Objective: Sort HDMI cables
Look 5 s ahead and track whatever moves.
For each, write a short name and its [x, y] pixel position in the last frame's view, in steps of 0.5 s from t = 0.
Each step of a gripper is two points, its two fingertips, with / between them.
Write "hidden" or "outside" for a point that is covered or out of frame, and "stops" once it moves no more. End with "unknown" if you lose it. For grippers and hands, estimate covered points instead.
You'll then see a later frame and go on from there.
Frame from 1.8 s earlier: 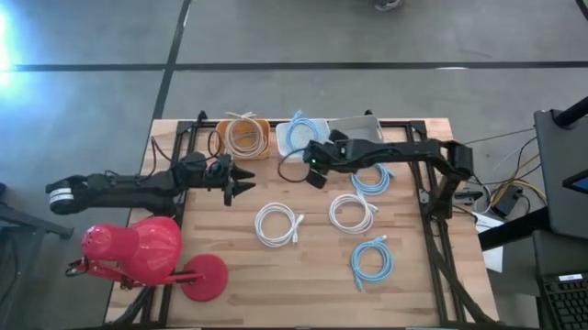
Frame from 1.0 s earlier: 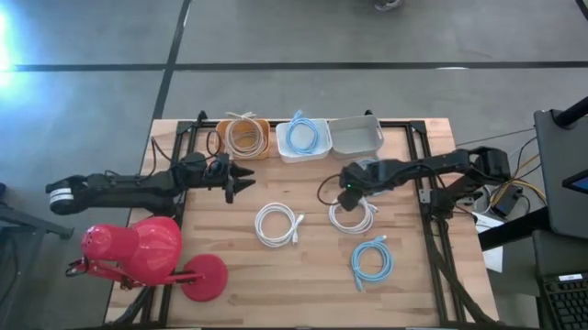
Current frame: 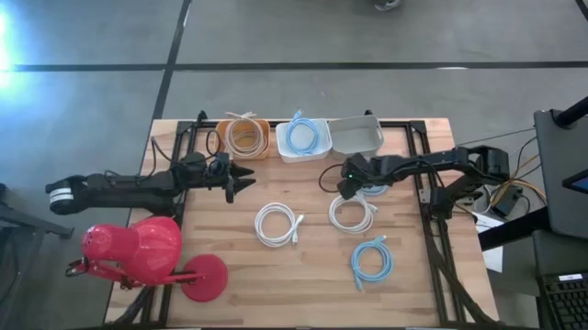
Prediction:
coiled blue cable: [370, 178] [371, 176] [366, 170] [359, 163] [341, 150] [311, 133] [296, 133] stops
robot's right gripper: [350, 180]/[356, 177] [353, 180]/[359, 176] [353, 182]/[355, 180] [358, 184]/[360, 183] [325, 167]/[326, 165] [296, 145]/[298, 143] [281, 144]/[283, 142] [283, 147]/[288, 140] [308, 165]/[313, 158] [342, 207]/[347, 202] [358, 238]/[359, 231]

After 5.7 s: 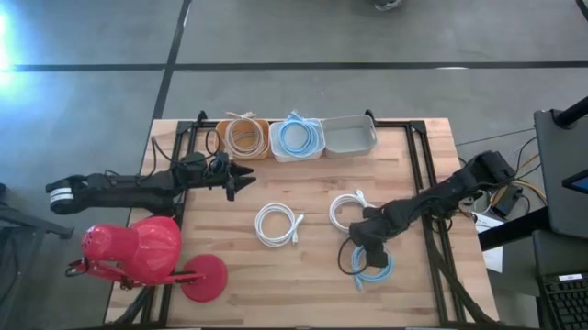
coiled blue cable: [371, 262] [342, 242] [314, 222] [300, 187] [297, 143] [293, 135] stops
coiled white cable: [352, 213] [352, 213] [352, 213] [352, 213] [352, 213] [352, 213] [352, 213] [352, 213] [349, 212] [346, 212] [342, 201]
robot's right gripper: [366, 249]/[365, 242] [366, 249]/[366, 244] [326, 231]/[326, 228] [305, 148]/[306, 146] [306, 124]/[308, 122] [302, 124]/[306, 119] [313, 133]/[317, 127] [334, 181]/[335, 175] [350, 201]/[352, 196] [348, 204]/[349, 200] [345, 191]/[346, 189]

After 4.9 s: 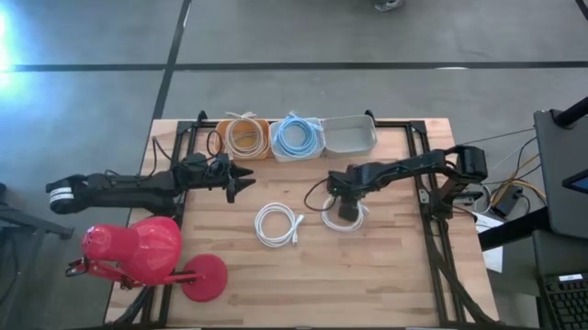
coiled white cable: [344, 212] [341, 158] [353, 126] [348, 133] stops
coiled white cable: [277, 225] [277, 225] [277, 225] [277, 225] [277, 225] [277, 225] [277, 225] [277, 225] [287, 215] [309, 182] [334, 144]
robot's left gripper: [253, 172]/[255, 179] [253, 172]/[255, 180] [253, 172]/[255, 180] [253, 172]/[255, 180] [253, 172]/[255, 180] [253, 172]/[255, 180] [255, 178]/[257, 187] [258, 191]/[258, 203] stops
robot's right gripper: [344, 199]/[344, 197] [354, 139]/[355, 137] [366, 116]/[369, 115] [357, 126]/[360, 123] [344, 127]/[350, 122] [296, 174]/[297, 167] [284, 197]/[285, 189] [276, 212]/[277, 205] [282, 203]/[282, 202] [313, 157]/[314, 155] [352, 116]/[353, 115]

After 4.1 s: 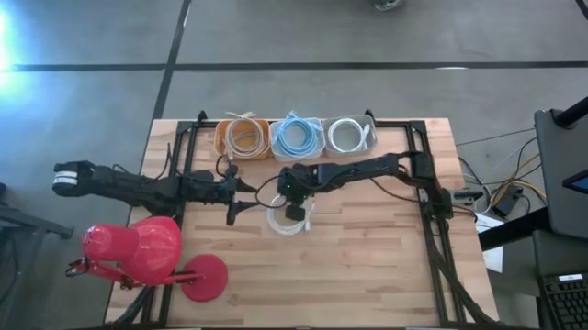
coiled white cable: [289, 213] [314, 174] [339, 136] [345, 127] stops
robot's left gripper: [259, 191]/[259, 203] [259, 190]/[259, 202] [259, 190]/[260, 201] [259, 187]/[260, 199] [259, 187]/[260, 199] [259, 187]/[260, 198] [254, 175]/[256, 187] [240, 175]/[241, 175] [234, 177]/[234, 177] [227, 179]/[227, 179] [232, 186]/[232, 186]
robot's right gripper: [286, 198]/[286, 197] [323, 147]/[324, 146] [352, 115]/[353, 114] [356, 111]/[357, 110] [353, 113]/[354, 113] [352, 117]/[356, 113] [363, 130]/[367, 126] [356, 173]/[357, 169] [365, 184]/[366, 180] [375, 187]/[374, 184] [372, 192]/[372, 188]

